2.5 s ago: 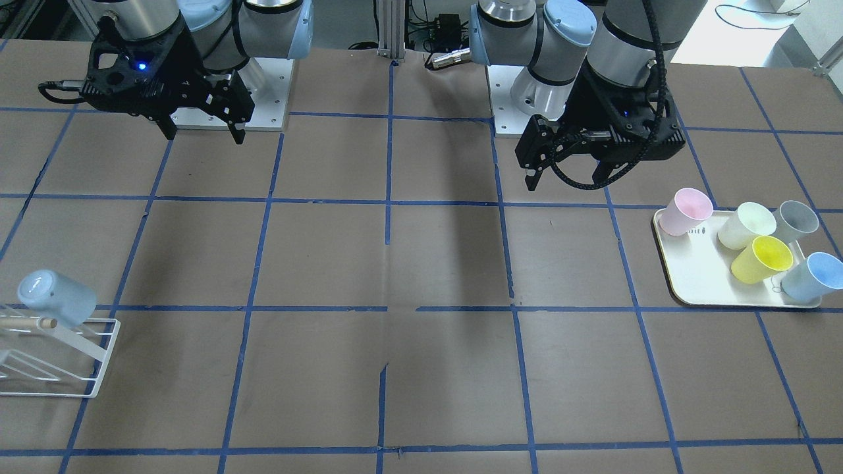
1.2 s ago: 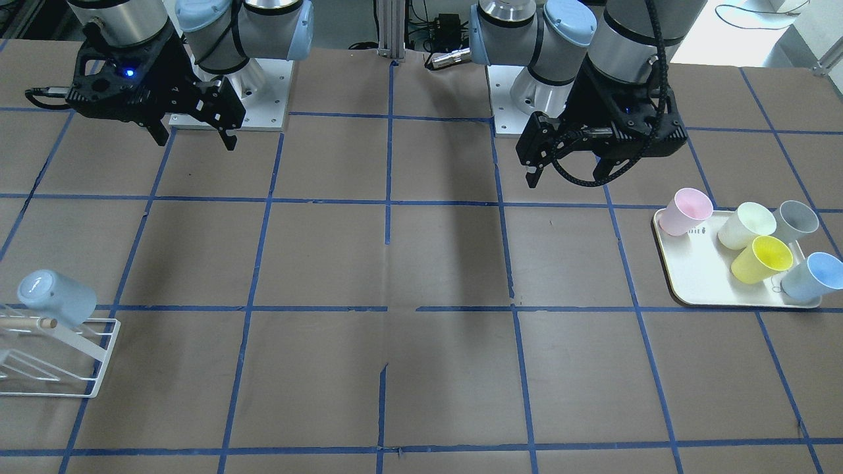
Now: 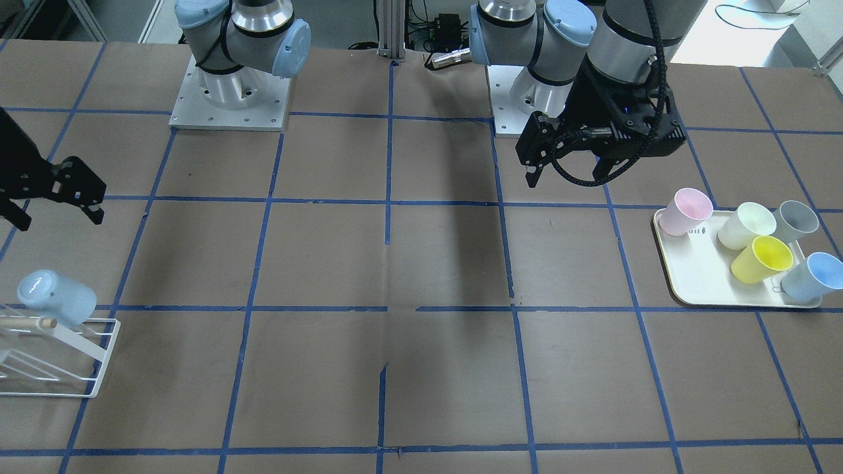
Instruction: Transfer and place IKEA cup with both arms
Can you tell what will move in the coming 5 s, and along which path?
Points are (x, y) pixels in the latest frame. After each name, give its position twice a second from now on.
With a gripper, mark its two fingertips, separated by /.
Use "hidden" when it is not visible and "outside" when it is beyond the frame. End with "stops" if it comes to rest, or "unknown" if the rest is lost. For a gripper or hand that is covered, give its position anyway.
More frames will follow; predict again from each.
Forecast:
light blue cup: (57, 296) (57, 296) (57, 296) (57, 296) (57, 296) (58, 297) (59, 297) (57, 297) (52, 287) (45, 262) (52, 236)
robot's right gripper: (87, 229)/(19, 235) (59, 260)/outside (67, 274)/(7, 280) (73, 283)/(14, 287) (78, 287)/(20, 290) (78, 289)/(23, 291) (74, 293)/(24, 295) (67, 294)/(26, 296) (56, 289)/(13, 290) (45, 261)/outside (55, 226)/(7, 229)

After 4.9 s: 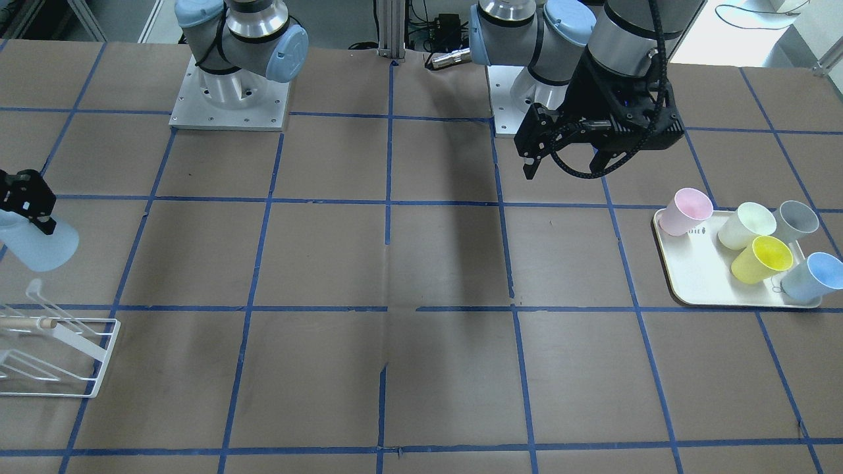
light blue cup: (38, 240) (169, 208) (293, 177) (329, 155) (365, 132) (392, 116) (397, 112) (402, 108) stops
robot's left gripper: (590, 173)/(530, 175) (567, 157)/(514, 155) (580, 163)/(539, 152) (612, 166)/(590, 151) (583, 162)/(580, 141) (502, 149)/(492, 119) (483, 158)/(473, 118) (453, 149)/(437, 99) (445, 132)/(426, 78) (436, 118)/(416, 65) (417, 96)/(410, 78)
robot's right gripper: (50, 230)/(2, 233) (169, 199)/(131, 215) (290, 154)/(271, 191) (342, 124)/(345, 164) (373, 108)/(377, 142) (375, 104)/(378, 139) (375, 104)/(379, 139) (386, 98)/(388, 133) (393, 94)/(395, 129) stops

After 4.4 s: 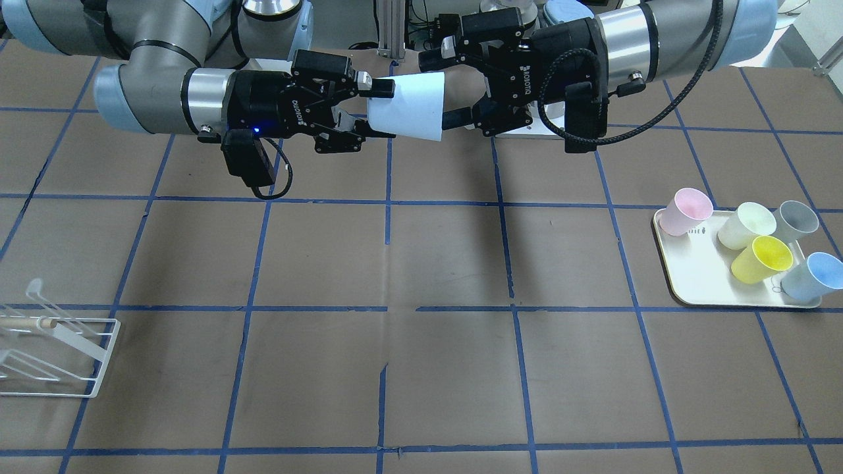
light blue cup: (407, 107) (408, 105) (408, 103) (414, 105) (421, 107) (480, 136) (573, 183) (637, 219) (687, 251) (711, 267) (708, 266)
robot's left gripper: (439, 120)/(419, 66) (420, 104)/(409, 76) (415, 83)/(412, 77) (415, 80)/(414, 77) (419, 81)/(418, 79) (457, 114)/(456, 113) (552, 173)/(550, 172) (654, 221)/(652, 221) (701, 253)/(699, 253) (698, 261)/(697, 261) (711, 261)/(687, 260)
robot's right gripper: (394, 94)/(395, 129) (394, 94)/(396, 129) (393, 94)/(395, 129) (392, 94)/(395, 128) (375, 93)/(381, 137) (320, 136)/(322, 171) (293, 175)/(271, 191) (241, 180)/(202, 176) (210, 164)/(153, 148) (218, 165)/(158, 151) (221, 154)/(158, 146)

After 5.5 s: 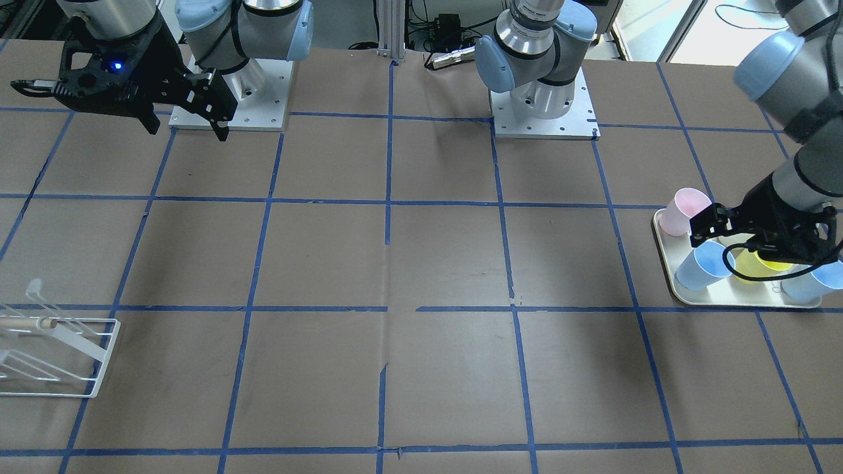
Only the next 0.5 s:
robot's left gripper: (744, 247)/(693, 243) (708, 228)/(646, 229)

